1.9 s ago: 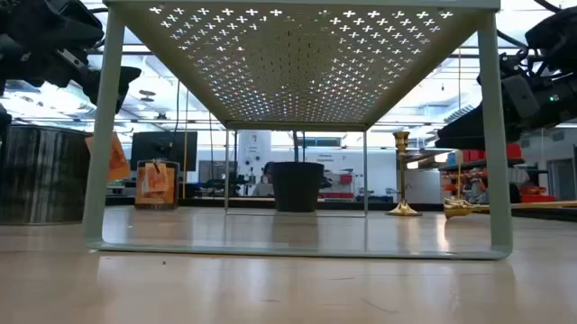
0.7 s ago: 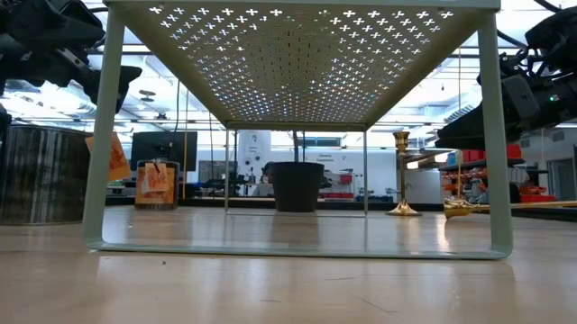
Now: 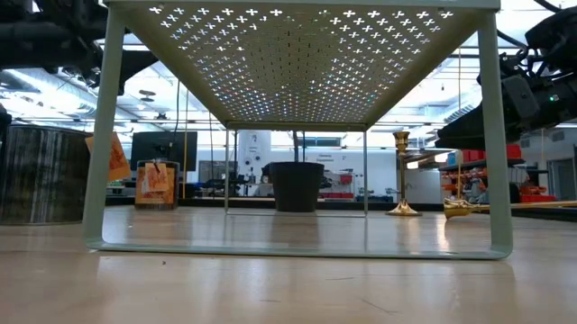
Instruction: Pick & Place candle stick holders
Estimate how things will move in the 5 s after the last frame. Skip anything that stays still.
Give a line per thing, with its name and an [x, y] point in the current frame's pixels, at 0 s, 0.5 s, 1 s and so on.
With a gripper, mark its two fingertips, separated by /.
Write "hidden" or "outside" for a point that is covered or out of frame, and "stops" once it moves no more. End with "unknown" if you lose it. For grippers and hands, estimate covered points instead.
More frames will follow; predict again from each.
robot's left gripper: [169, 55]/[159, 28] [167, 66]/[168, 44] [157, 67]/[171, 53] [157, 79]/[177, 75] [158, 119]/[178, 115] [159, 123]/[177, 118] [170, 122]/[185, 114] [172, 122]/[188, 115] [168, 123]/[188, 113] [163, 124]/[184, 112] [149, 143]/[166, 135]

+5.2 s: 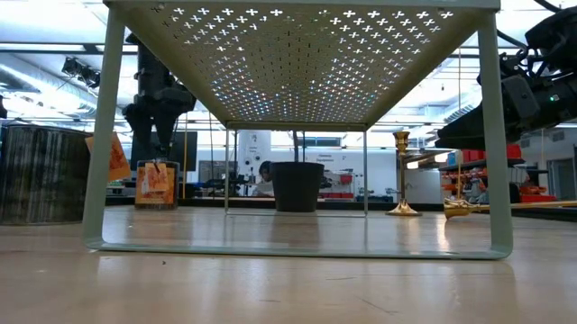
glass candle holder with orange tag: [157, 184] [157, 184] [156, 183] [155, 183] [154, 184] [153, 184] [152, 184] [152, 184] [151, 184] [150, 184] [145, 184]
robot's left gripper: [150, 148]/[168, 144] [155, 151]/[175, 146] [153, 161]/[173, 159] [150, 161]/[169, 161] [149, 158]/[167, 158] [151, 160]/[169, 160] [152, 160]/[169, 160] [152, 159]/[169, 161] [153, 159]/[169, 161] [152, 160]/[170, 160] [134, 183]/[152, 185]

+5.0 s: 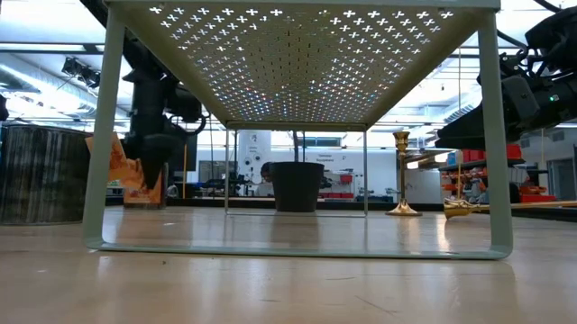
glass candle holder with orange tag: [145, 184] [145, 184] [150, 184] [150, 184] [144, 176] [141, 121] [149, 58] [189, 28] [228, 24] [238, 30] [242, 38]
robot's left gripper: [134, 183]/[152, 185] [136, 183]/[154, 185] [142, 183]/[164, 184] [143, 183]/[163, 184] [130, 178]/[148, 181] [144, 123]/[160, 123] [133, 56]/[144, 31] [202, 37]/outside [239, 38]/outside [242, 52]/[247, 19] [241, 46]/[242, 4]

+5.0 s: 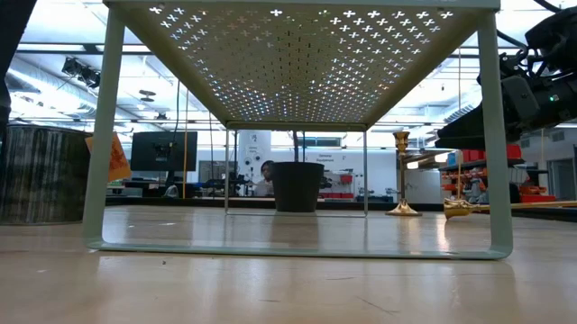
glass candle holder with orange tag: [242, 38] [237, 44] [233, 50] [234, 51] [236, 52] [239, 55] stops
robot's left gripper: [241, 46]/[242, 4] [239, 58]/[237, 20] [241, 58]/[239, 19] [241, 59]/[239, 19] [244, 58]/[241, 18] [249, 60]/[246, 29] [245, 59]/[239, 29] [242, 57]/[234, 30] [245, 26]/outside outside [154, 16]/outside

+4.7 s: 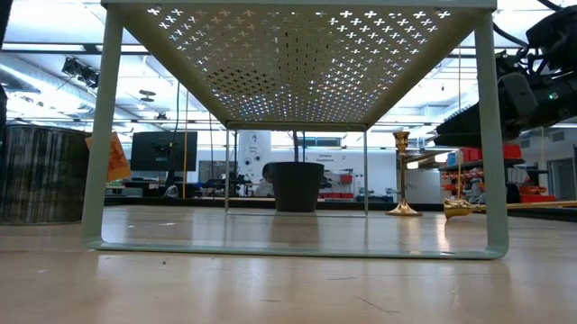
robot's left gripper: outside [122, 33]/outside [96, 78]/[58, 45] [96, 121]/[54, 100] [89, 142]/[45, 124] [91, 136]/[47, 117] [85, 135]/[39, 109] [79, 145]/[31, 122] [78, 151]/[30, 131] [78, 166]/[28, 148] [79, 166]/[31, 151]

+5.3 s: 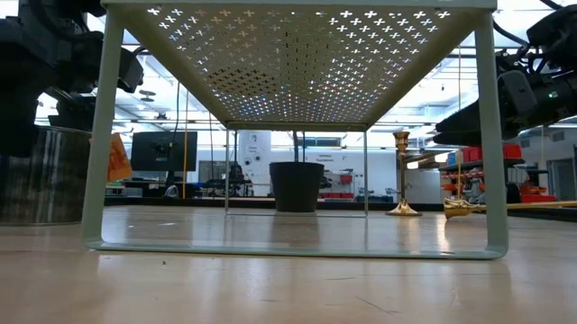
metallic cylindrical candle holder with orange tag: [44, 176] [45, 176] [56, 176] [59, 175] [62, 175] [87, 139] [118, 95] [149, 50] [195, 56] [233, 62] [250, 65]
robot's left gripper: [80, 166]/[33, 152] [81, 166]/[34, 152] [88, 165]/[51, 155] [93, 165]/[56, 156] [94, 164]/[61, 154] [103, 128]/[71, 108] [125, 63]/[101, 34] [162, 44]/[146, 18] [198, 48]/[186, 26] [232, 53]/[224, 36] [247, 60]/[247, 46]

